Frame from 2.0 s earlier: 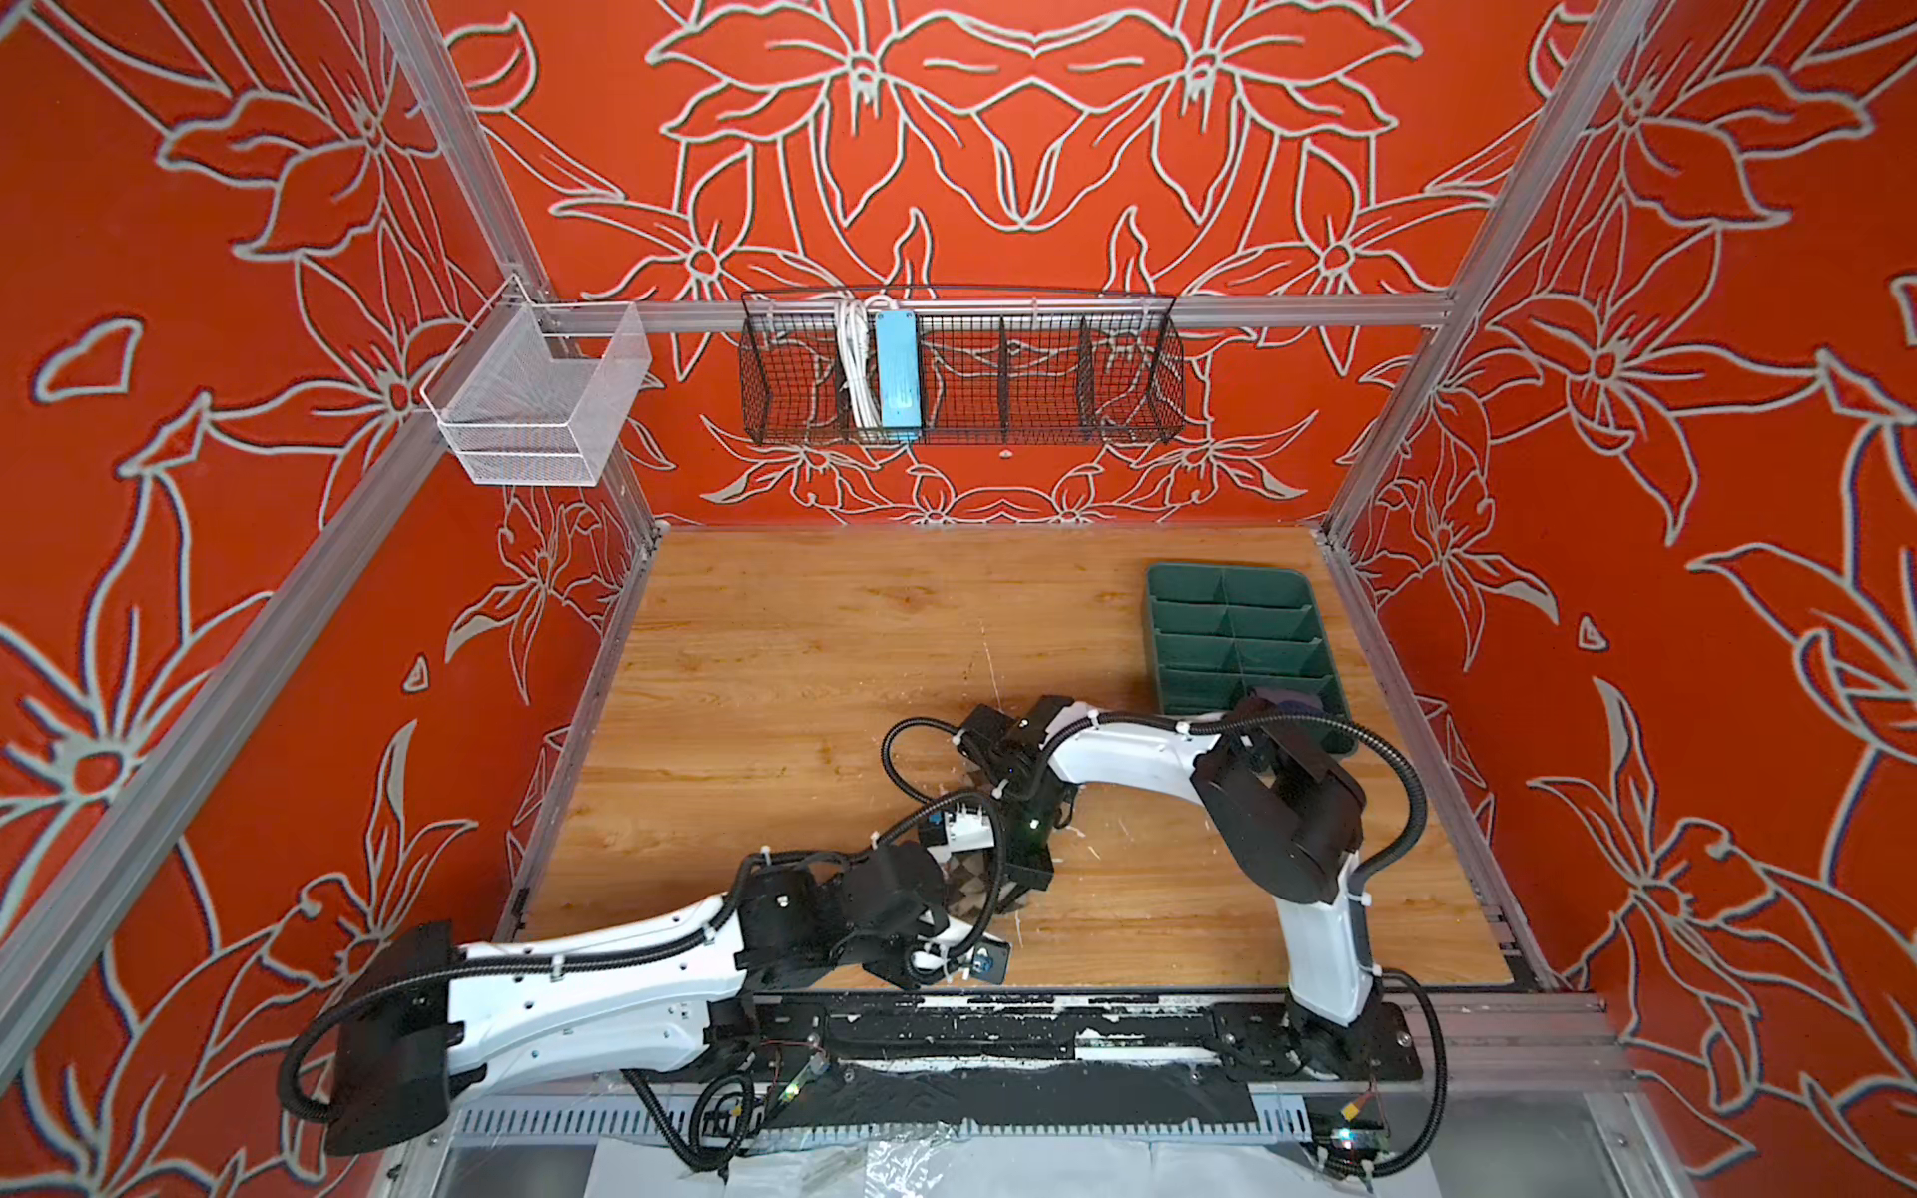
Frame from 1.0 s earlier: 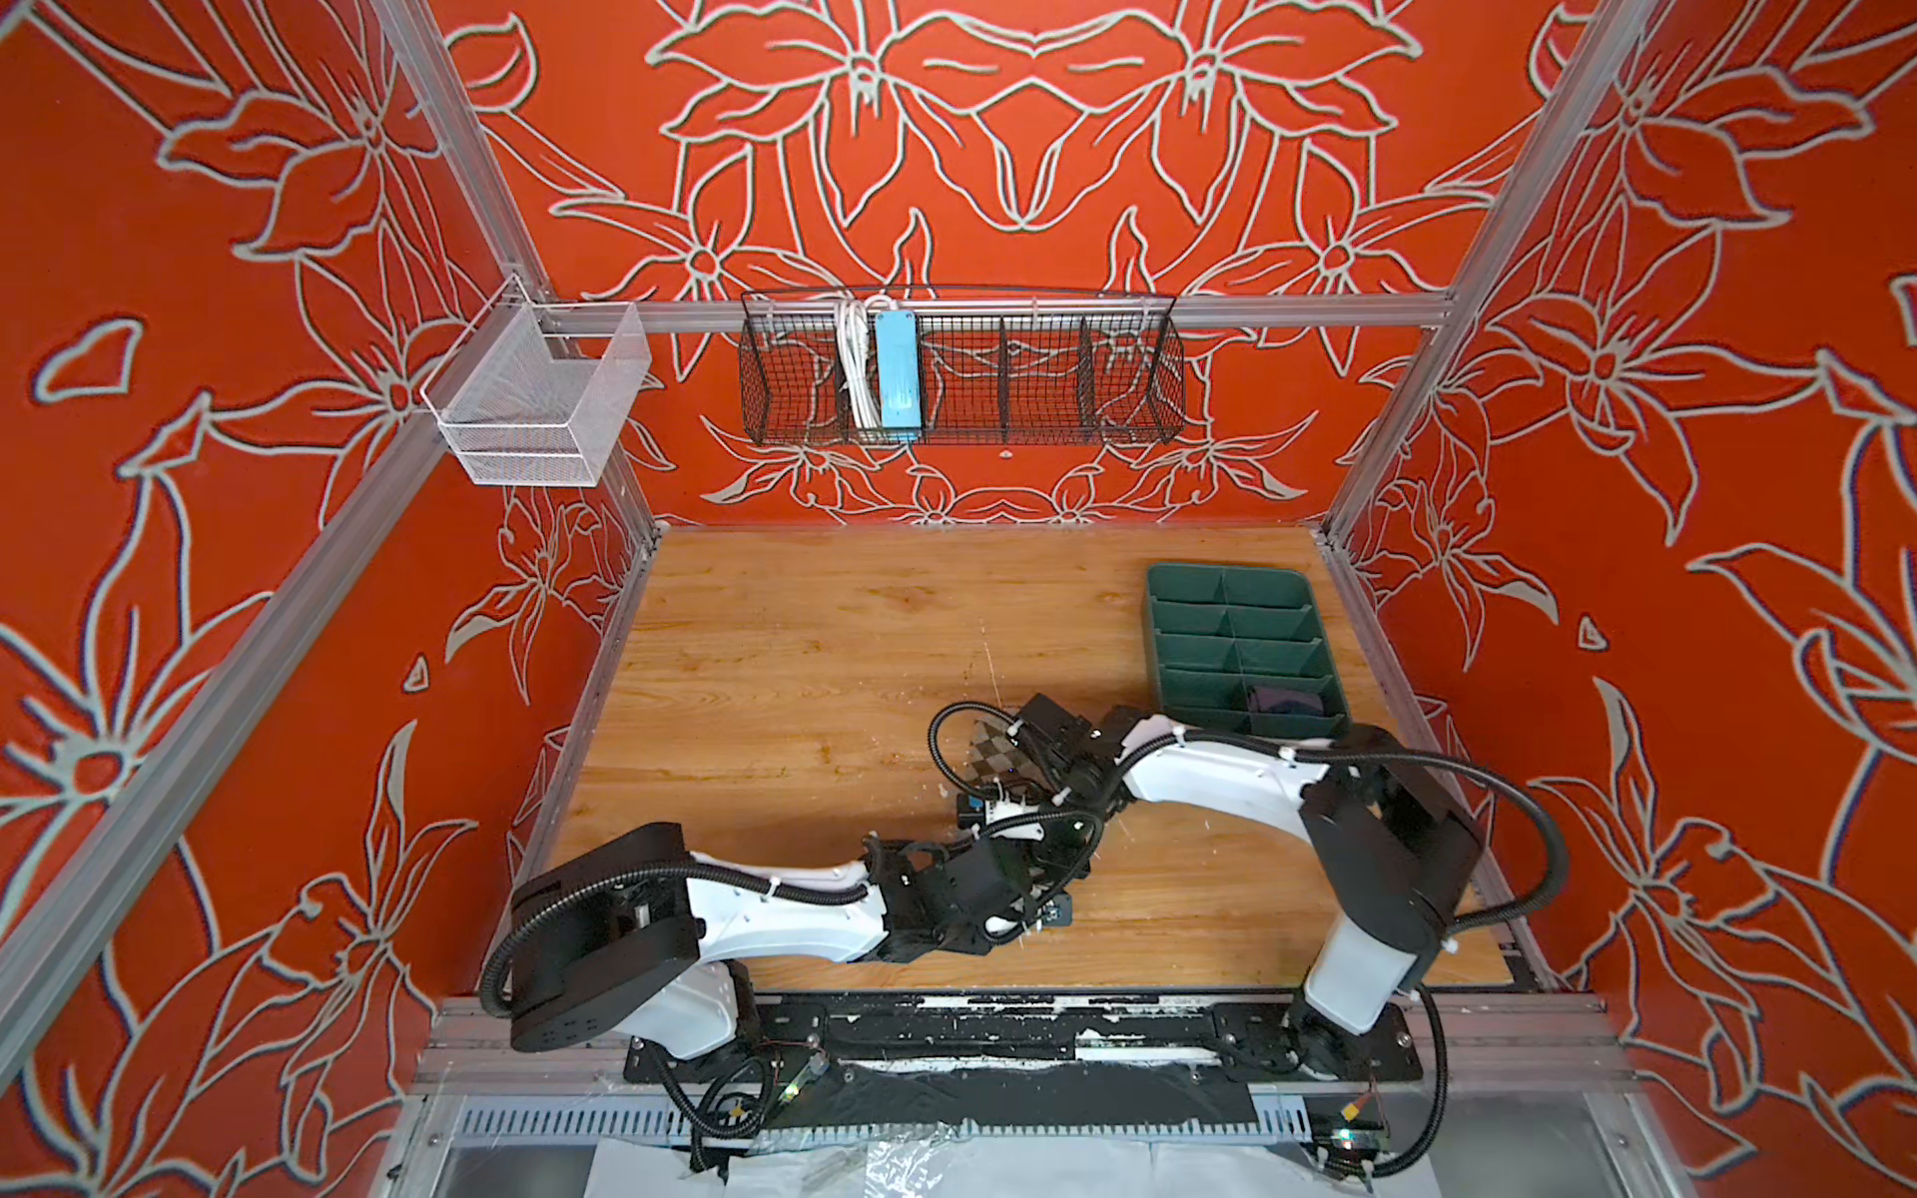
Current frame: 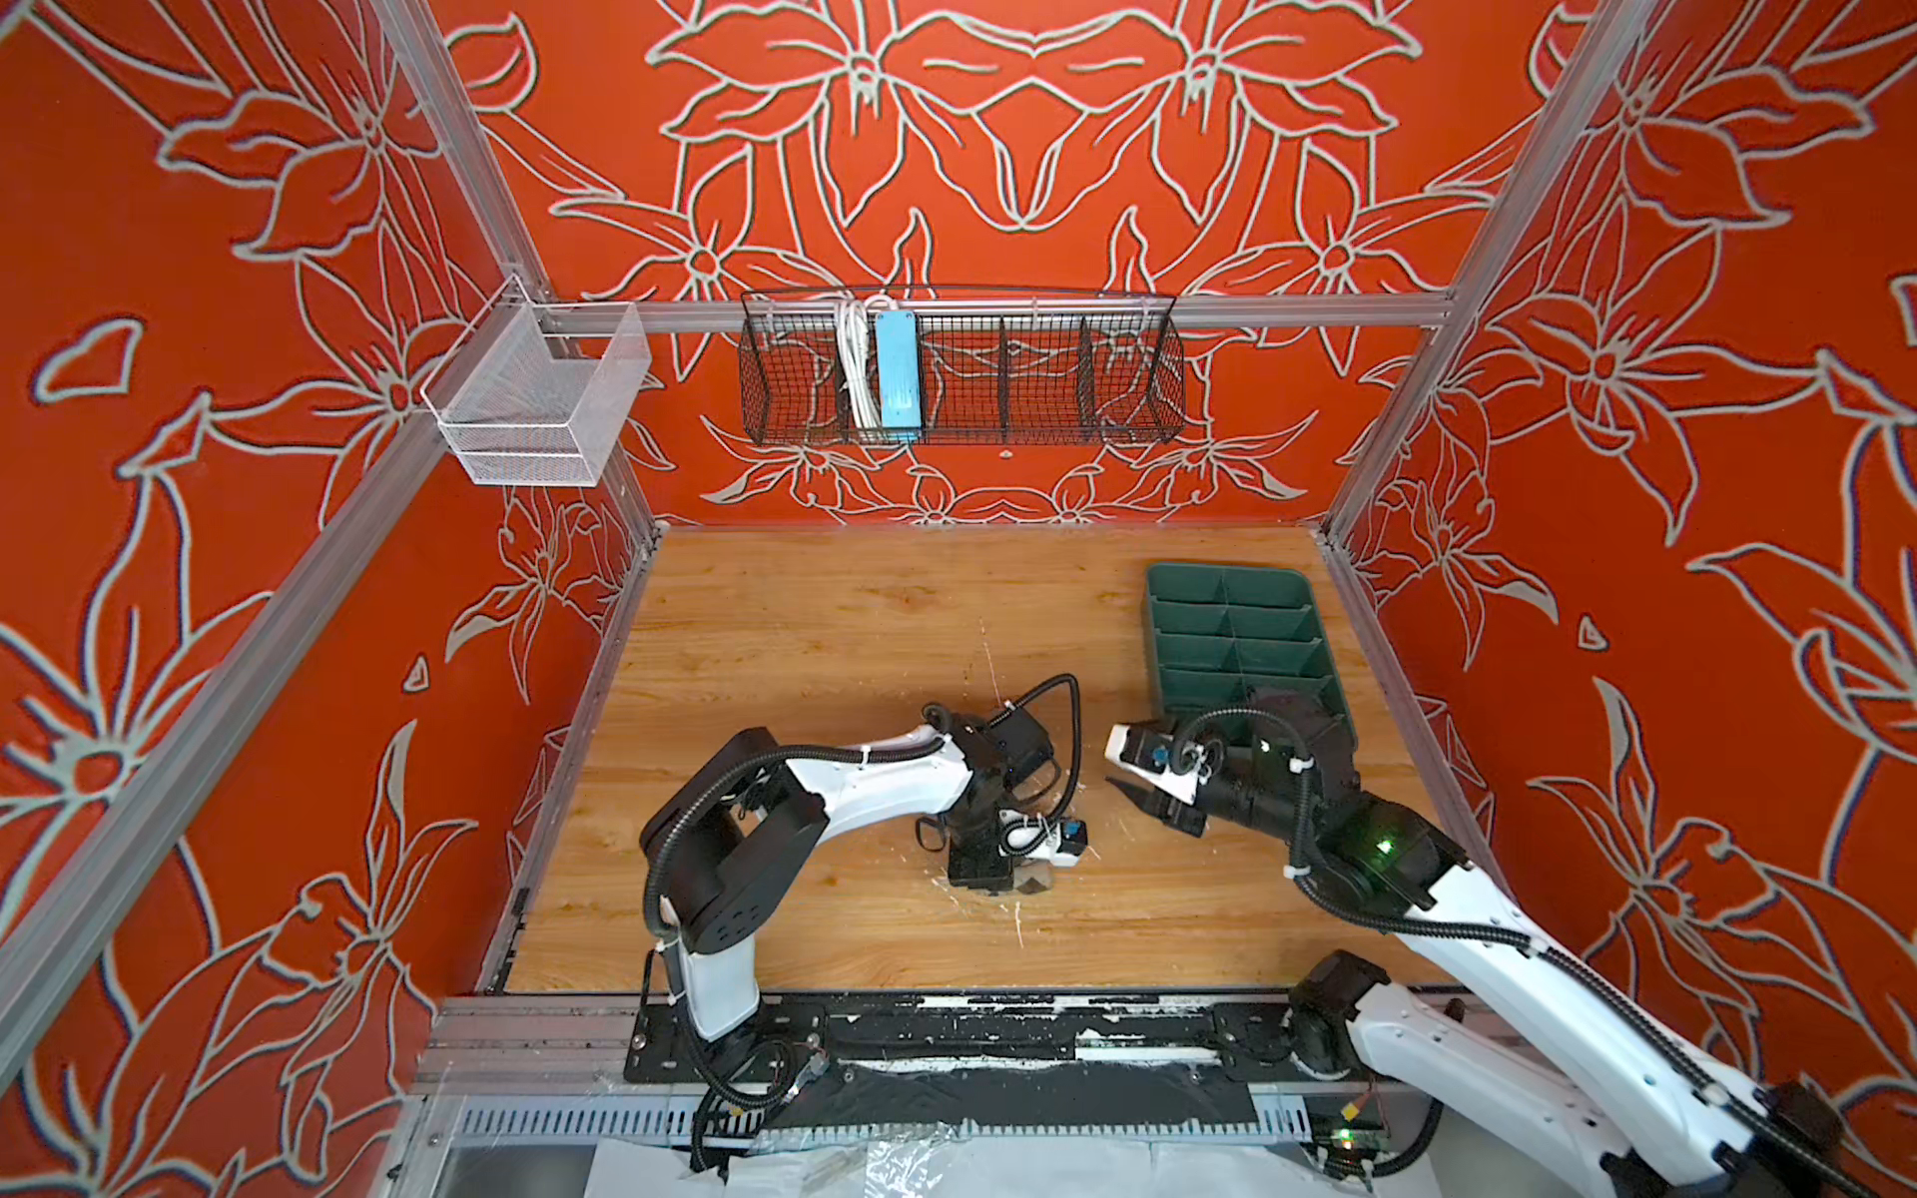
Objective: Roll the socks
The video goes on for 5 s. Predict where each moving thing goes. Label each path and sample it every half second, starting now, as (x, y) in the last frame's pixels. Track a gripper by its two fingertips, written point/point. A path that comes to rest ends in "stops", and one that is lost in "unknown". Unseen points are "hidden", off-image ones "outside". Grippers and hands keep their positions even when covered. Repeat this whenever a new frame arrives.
left gripper: (986, 875)/(1000, 887) (987, 868)/(1000, 876) (987, 862)/(999, 868) (986, 858)/(997, 864) (968, 841)/(982, 854) (938, 815)/(955, 839) (890, 769)/(902, 827) (936, 807)/(953, 856) (992, 850)/(1012, 872) (1003, 854)/(1015, 869) (973, 860)/(986, 878)
right gripper: (1105, 779)/(1156, 818) (1052, 854)/(1075, 903) (1000, 895)/(1016, 924) (982, 879)/(997, 906) (982, 872)/(998, 898) (986, 869)/(1003, 893) (1004, 873)/(1023, 875) (1013, 866)/(1031, 854) (1021, 853)/(1040, 841) (1030, 842)/(1051, 830) (1093, 719)/(1138, 773)

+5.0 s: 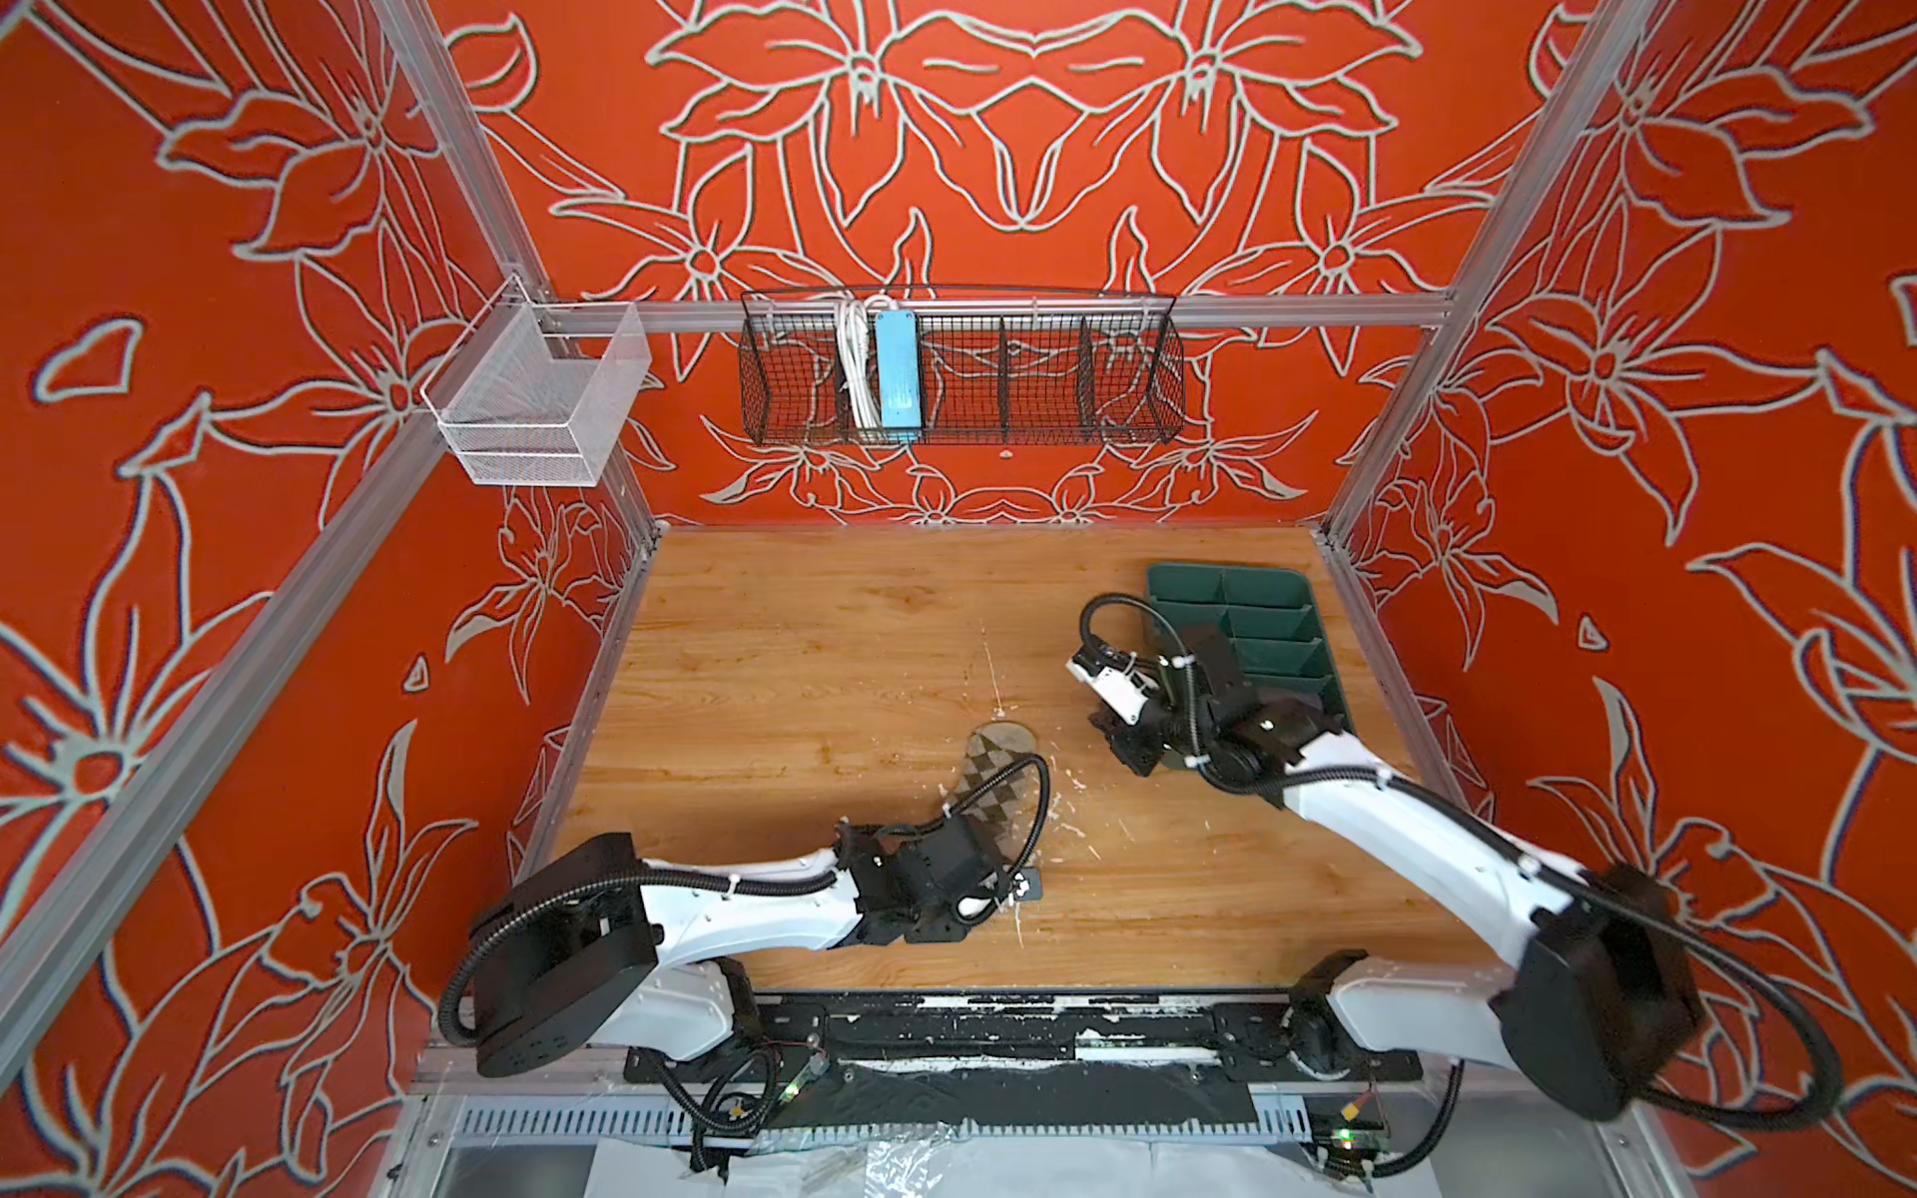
left gripper: (973, 860)/(986, 878) (955, 875)/(970, 887) (958, 881)/(973, 890) (958, 881)/(973, 887) (937, 875)/(956, 884) (914, 869)/(938, 881) (864, 778)/(903, 819) (893, 803)/(928, 852) (968, 852)/(991, 881) (985, 849)/(1000, 869) (983, 848)/(995, 866)
right gripper: (1093, 719)/(1138, 773) (1105, 710)/(1159, 773) (1067, 844)/(1096, 892) (992, 895)/(1010, 928) (981, 878)/(999, 908) (973, 863)/(991, 890) (997, 872)/(1018, 883) (1001, 871)/(1019, 859) (1006, 866)/(1024, 854) (1018, 854)/(1038, 843) (1054, 793)/(1088, 803)

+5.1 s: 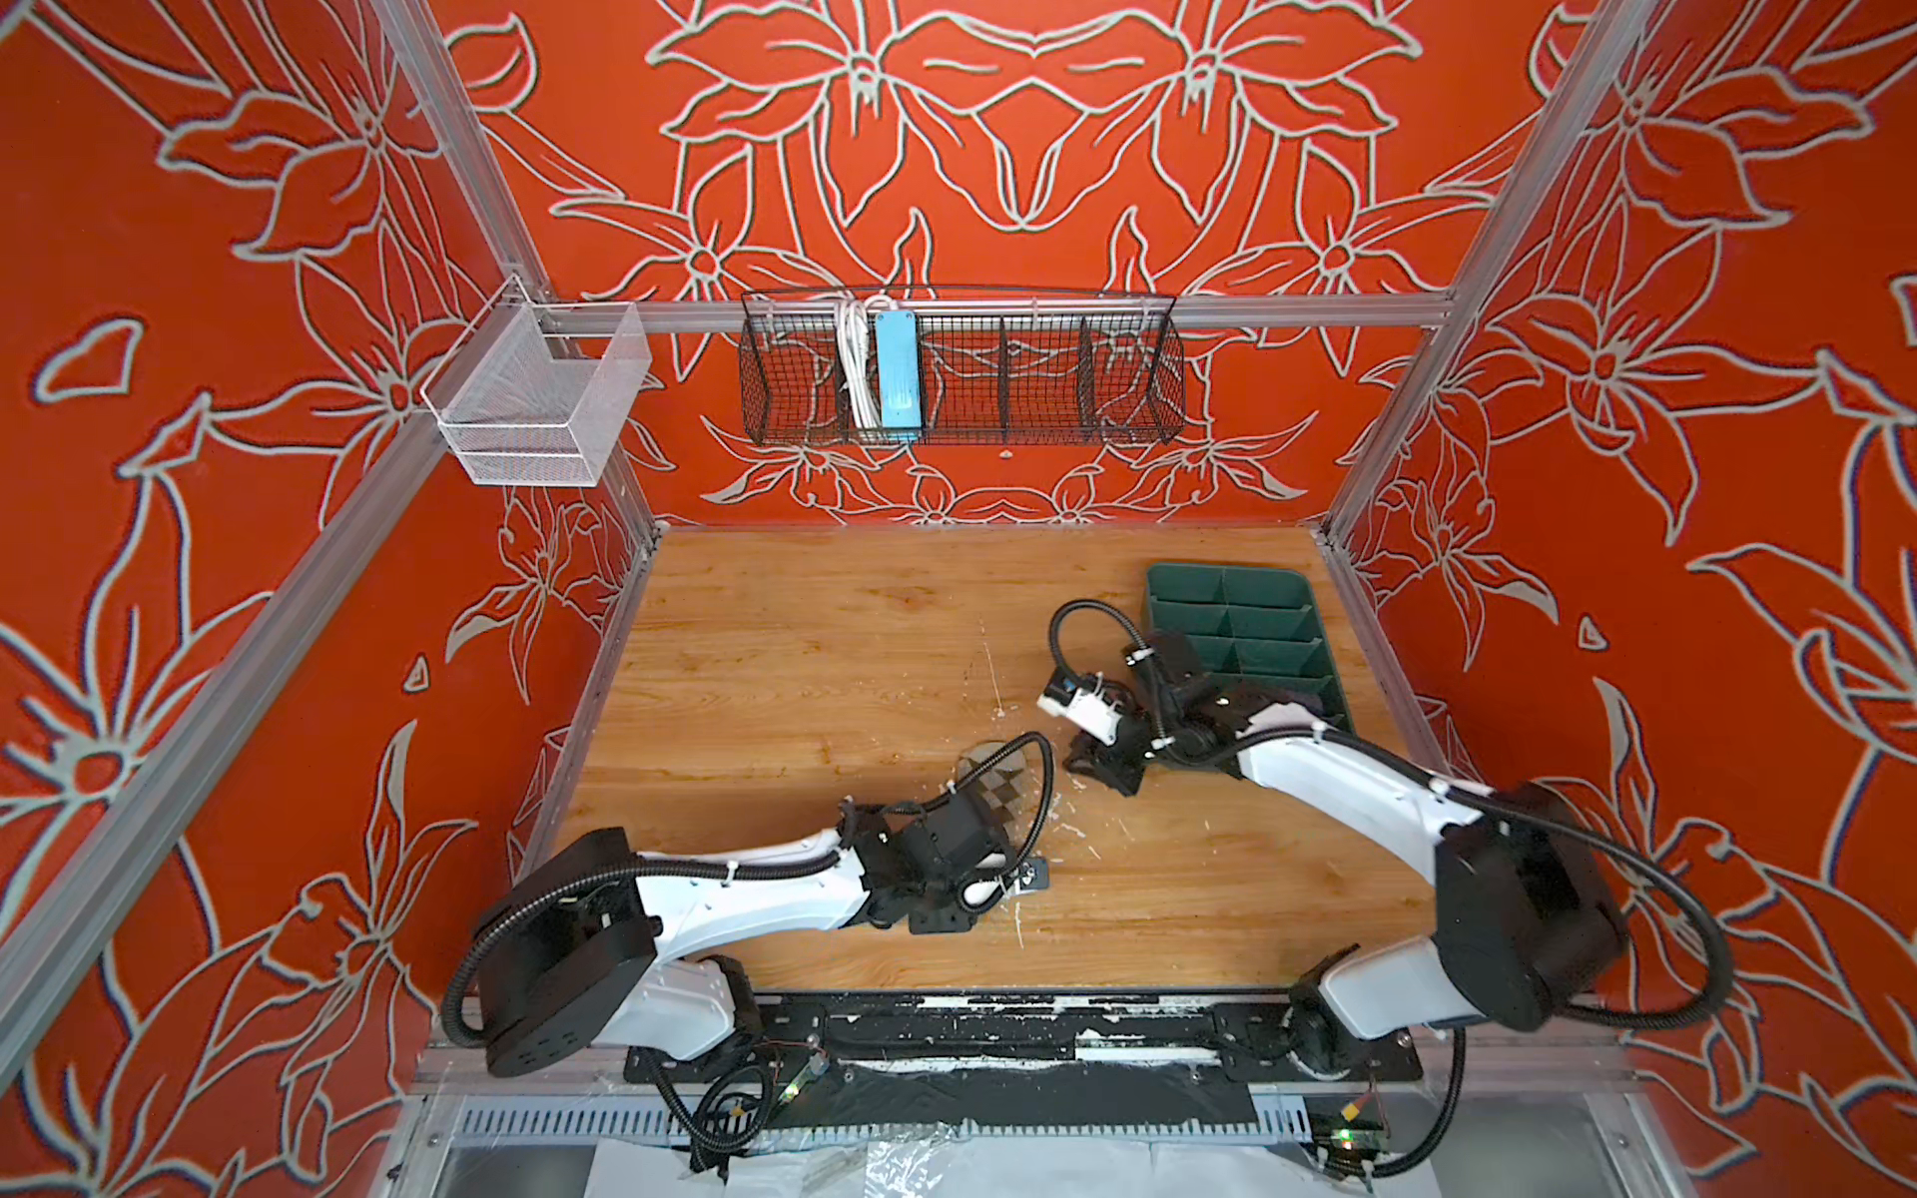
left gripper: (979, 848)/(991, 866) (969, 866)/(984, 876) (968, 866)/(982, 875) (965, 860)/(980, 869) (931, 821)/(950, 841) (875, 757)/(906, 805) (916, 778)/(926, 840) (975, 831)/(994, 861) (995, 841)/(1009, 860) (979, 844)/(994, 858) (958, 847)/(976, 857)
right gripper: (1066, 764)/(1108, 788) (1080, 748)/(1114, 804) (1029, 847)/(1052, 894) (985, 860)/(1003, 892) (989, 863)/(1009, 890) (992, 872)/(1015, 890) (997, 872)/(1018, 864) (1005, 866)/(1024, 854) (1022, 853)/(1043, 841) (1057, 794)/(1083, 819) (1094, 728)/(1126, 797)

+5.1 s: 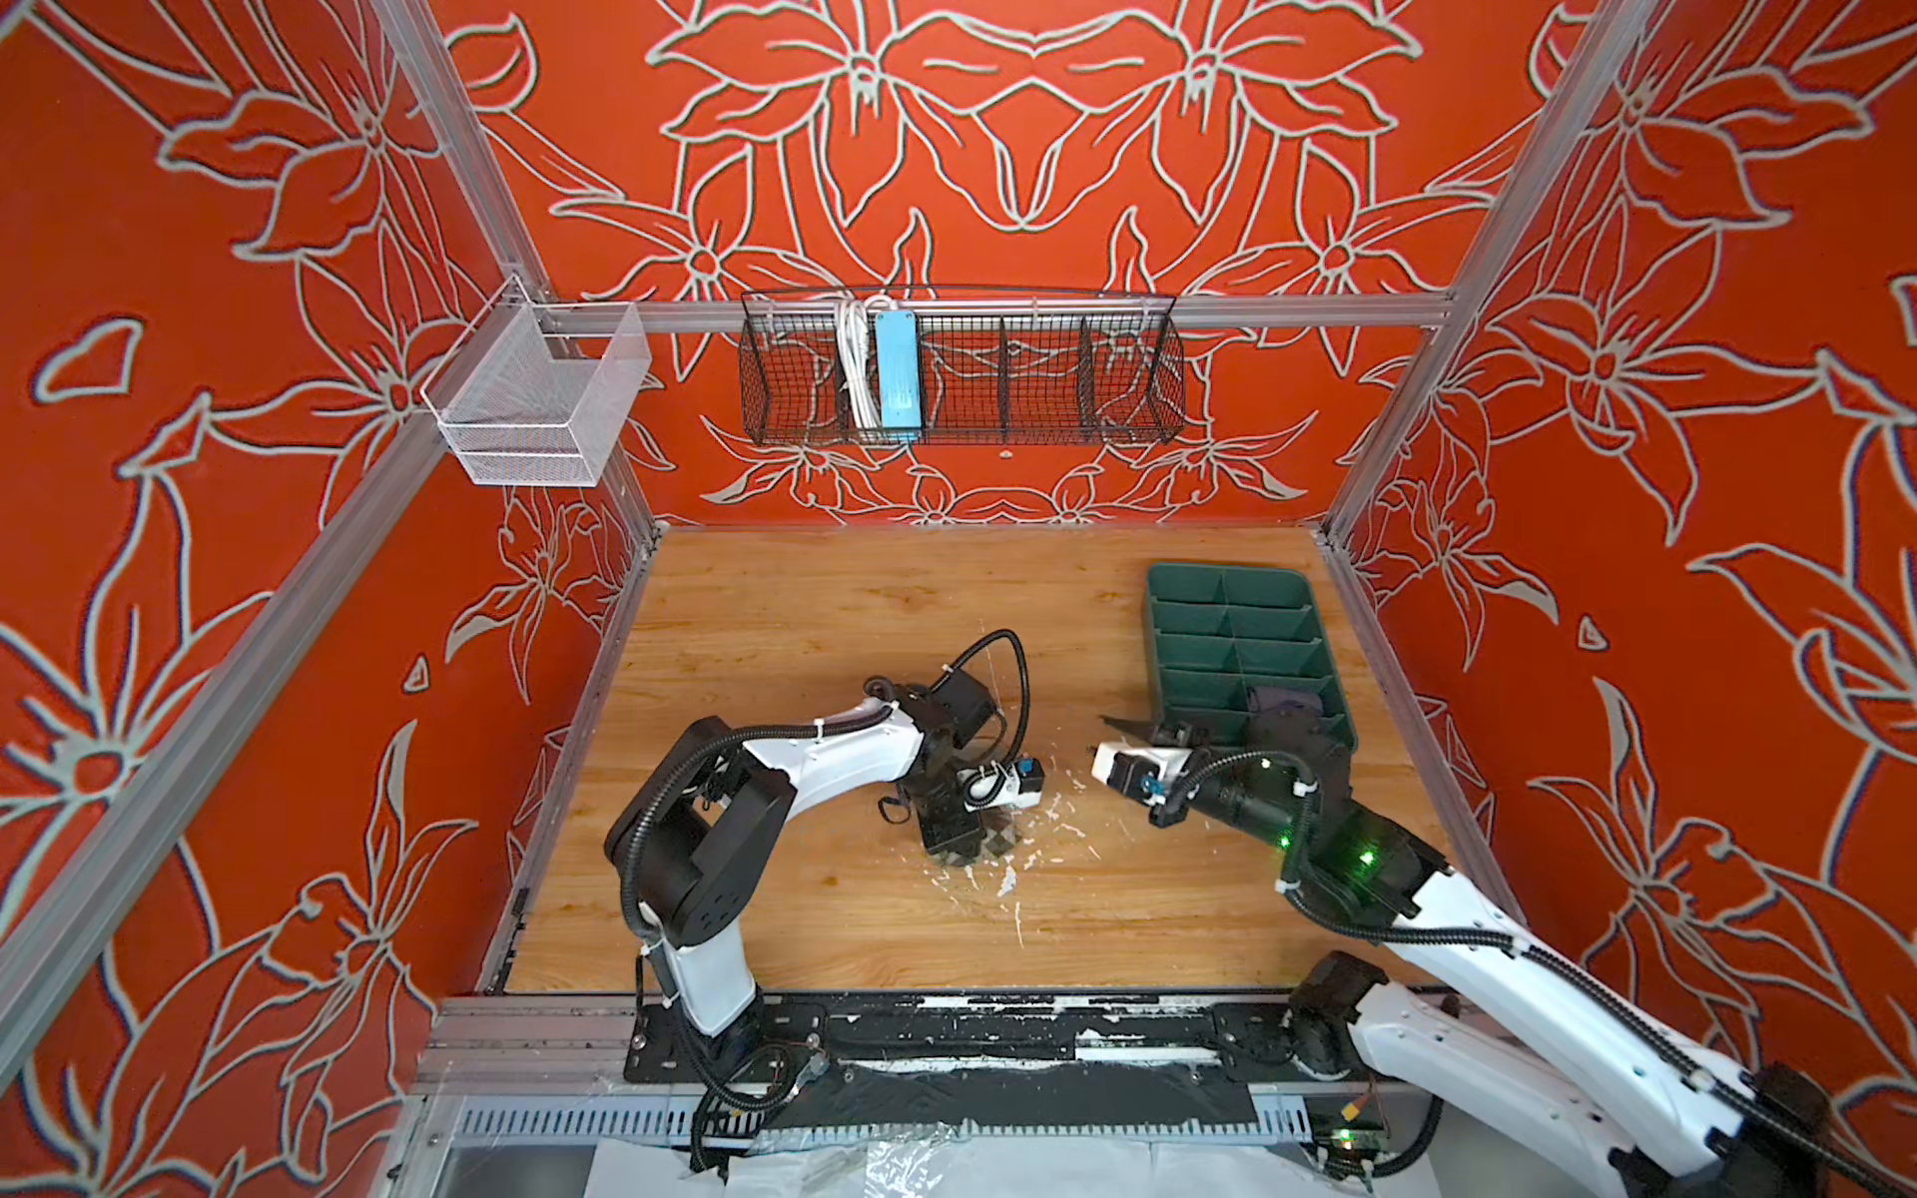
left gripper: (955, 848)/(973, 857) (955, 843)/(971, 849) (953, 837)/(968, 843) (927, 818)/(945, 833) (876, 767)/(906, 798) (884, 752)/(918, 797) (980, 825)/(1000, 861) (1008, 840)/(1021, 860) (1008, 843)/(1020, 859) (996, 853)/(1010, 866) (991, 853)/(1006, 861)
right gripper: (1099, 719)/(1132, 794) (1007, 836)/(1029, 878) (967, 849)/(985, 878) (970, 851)/(991, 873) (987, 860)/(1009, 866) (1003, 866)/(1021, 854) (1005, 860)/(1023, 848) (1015, 846)/(1035, 834) (1052, 795)/(1080, 797) (1090, 708)/(1137, 752) (1075, 749)/(1109, 802)

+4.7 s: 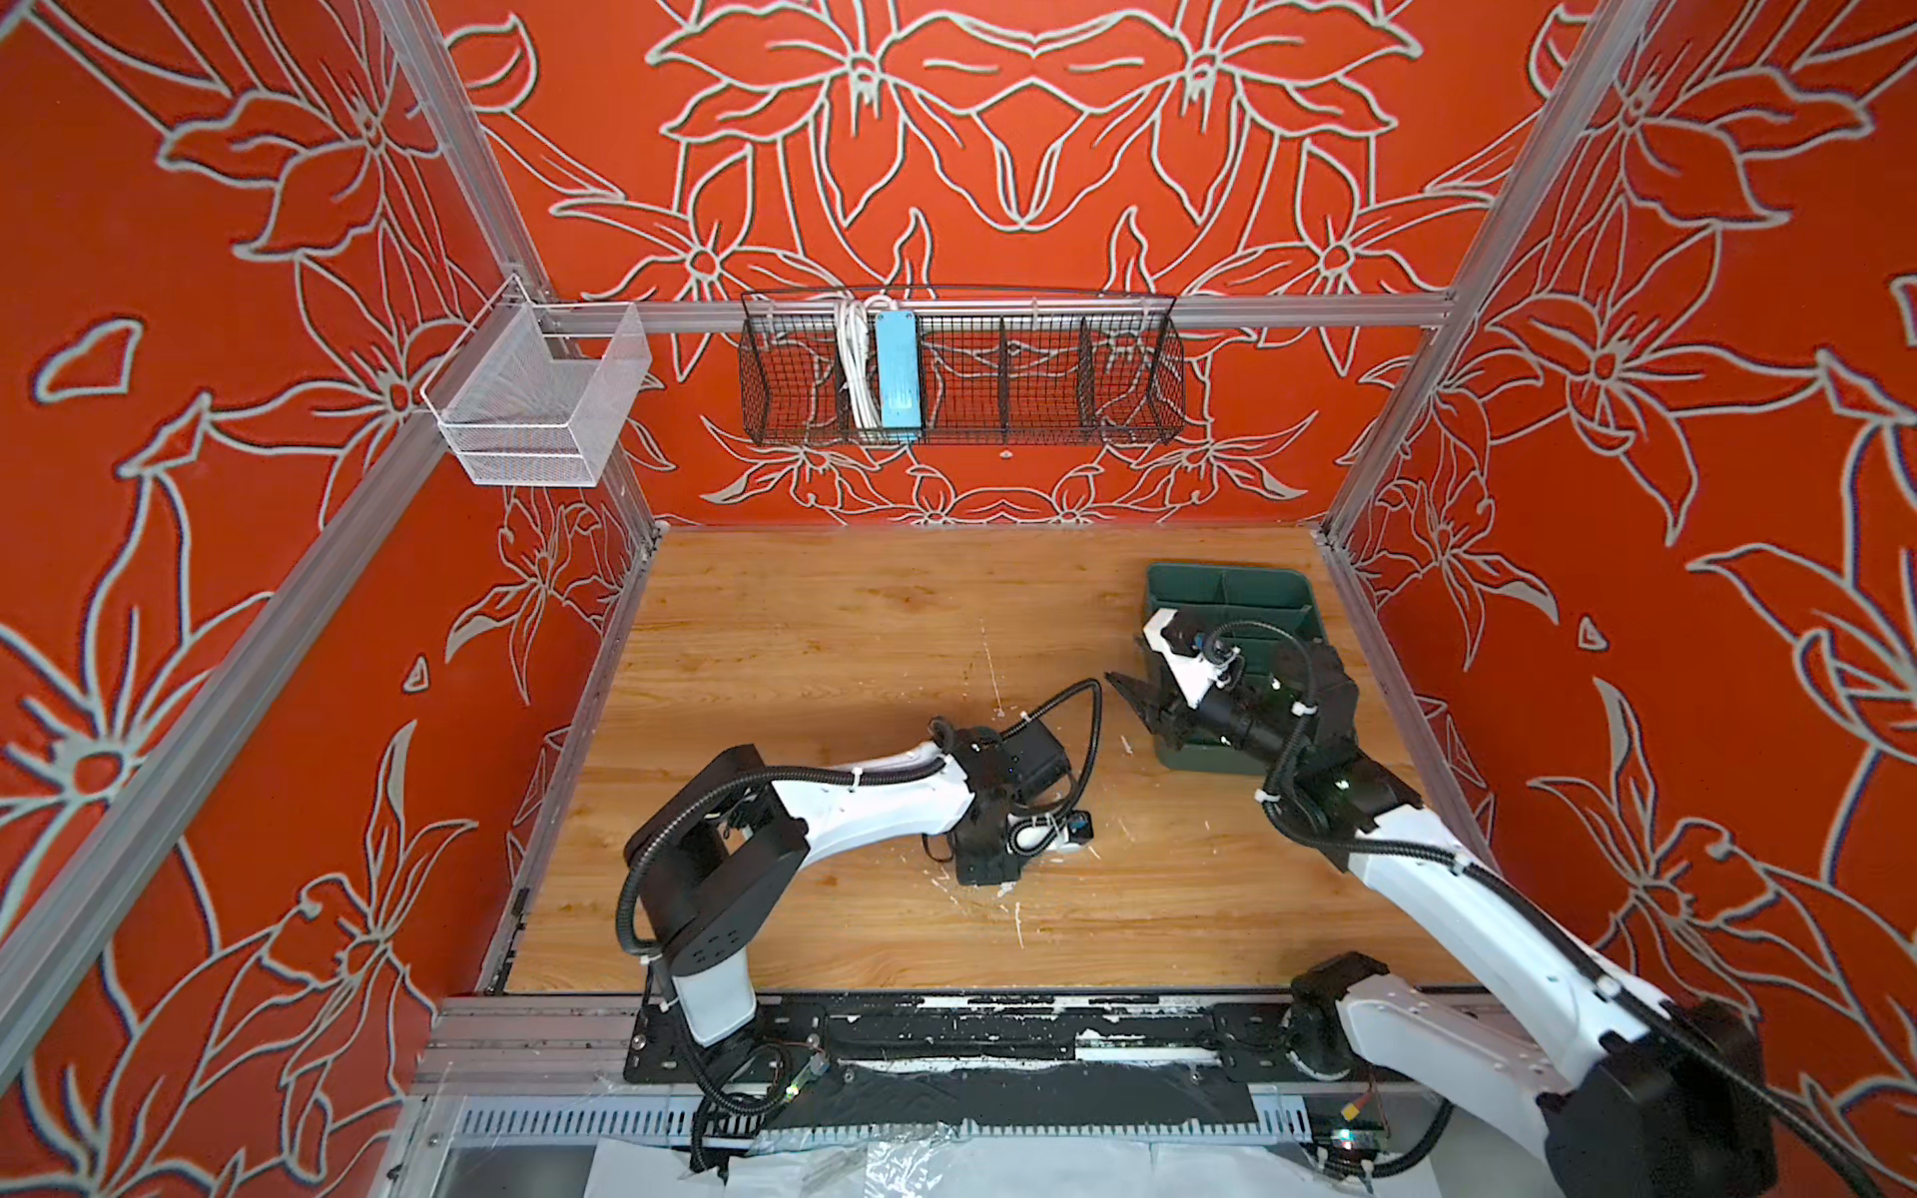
left gripper: (991, 857)/(1006, 869) (991, 851)/(1006, 857) (991, 848)/(1006, 854) (987, 840)/(1001, 846) (963, 810)/(979, 825) (927, 761)/(947, 796) (893, 709)/(912, 788) (997, 803)/(1015, 843) (1032, 834)/(1042, 854) stops
right gripper: (1105, 674)/(1159, 734) (1054, 800)/(1075, 848) (1018, 836)/(1033, 869) (1003, 836)/(1018, 864) (999, 840)/(1016, 862) (1003, 856)/(1023, 867) (1013, 864)/(1032, 857) (1015, 846)/(1033, 834) (1023, 830)/(1041, 820) stops

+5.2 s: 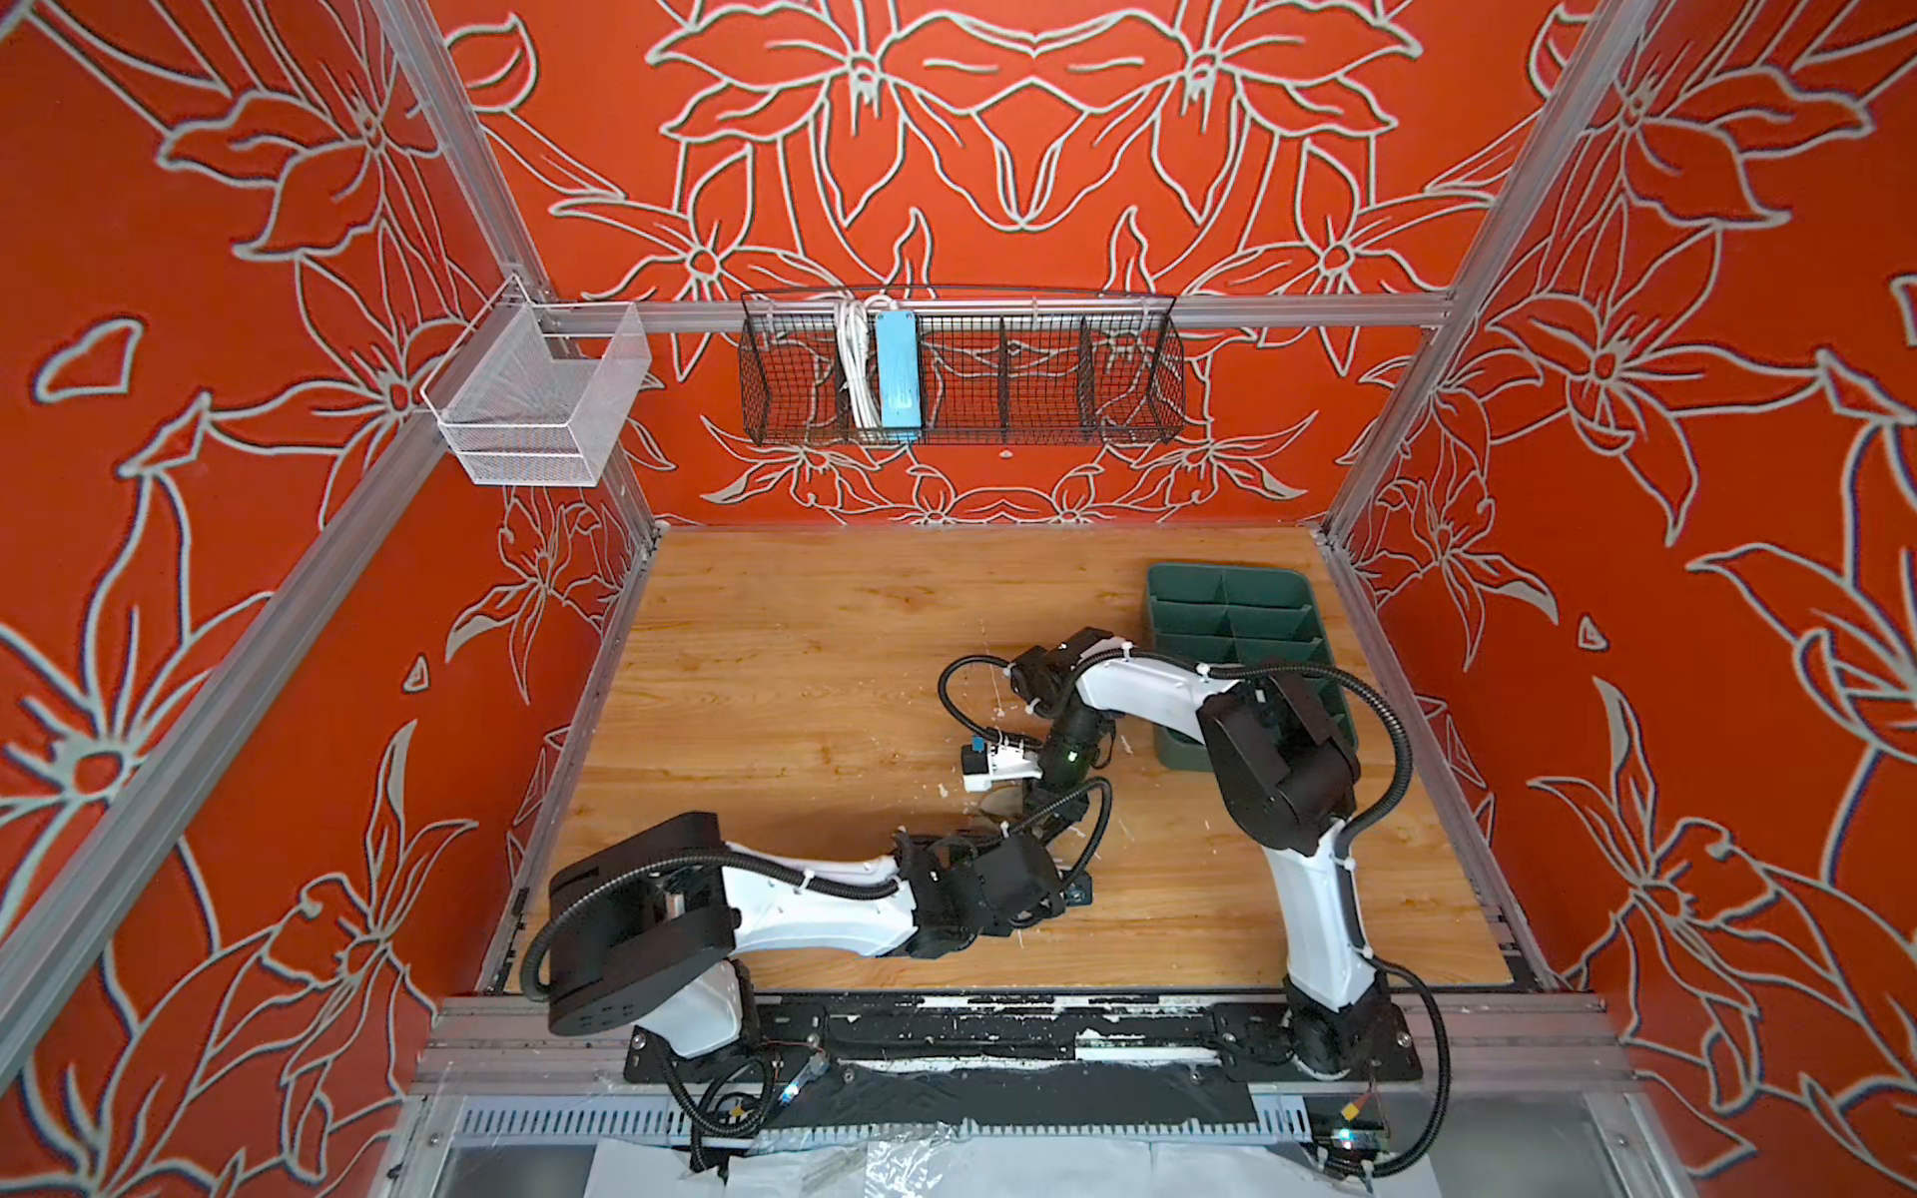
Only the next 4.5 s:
left gripper: (1015, 839)/(1027, 857) (1006, 840)/(1018, 857) (997, 841)/(1009, 857) (985, 847)/(998, 859) (977, 852)/(992, 860) (978, 847)/(993, 854) (979, 843)/(994, 849) (945, 816)/(964, 837) (889, 760)/(919, 823) (845, 710)/(887, 815)
right gripper: (1024, 833)/(1042, 824) (1052, 795)/(1076, 803) (1081, 755)/(1113, 781) (1100, 735)/(1144, 779) (1086, 755)/(1134, 805) (1038, 801)/(1072, 842) (989, 847)/(1010, 879) (983, 858)/(1001, 885) stops

